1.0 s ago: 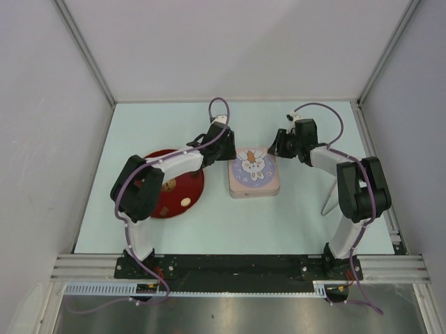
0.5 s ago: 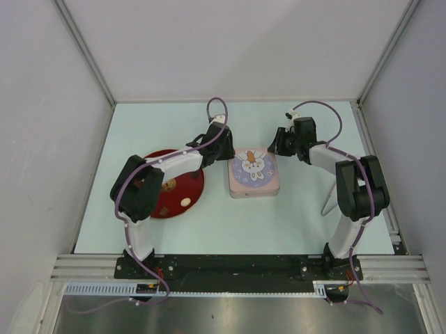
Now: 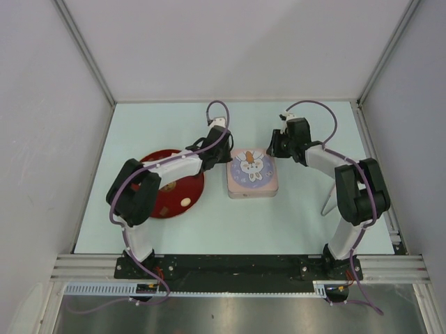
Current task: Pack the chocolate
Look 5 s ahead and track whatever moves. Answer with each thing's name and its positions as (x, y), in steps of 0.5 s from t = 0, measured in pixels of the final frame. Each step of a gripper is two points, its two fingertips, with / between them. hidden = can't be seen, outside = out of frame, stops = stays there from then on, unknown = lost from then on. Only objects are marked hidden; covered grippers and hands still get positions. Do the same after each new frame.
robot's left gripper: (224, 156)/(228, 156) (224, 155)/(227, 155) (217, 161)/(220, 161) (220, 158)/(220, 158) (230, 150)/(230, 150) (230, 153)/(230, 153) (225, 147)/(225, 147) (215, 165)/(215, 165) (190, 155)/(197, 154) (124, 141)/(152, 133) (63, 145)/(94, 132)
robot's right gripper: (267, 152)/(273, 152) (267, 155)/(274, 155) (269, 150)/(276, 150) (273, 164)/(279, 163) (274, 167)/(280, 166) (274, 167)/(280, 167) (267, 175)/(267, 175) (269, 186)/(269, 186) (299, 161)/(308, 162) (337, 134)/(363, 143) (351, 119)/(380, 129)

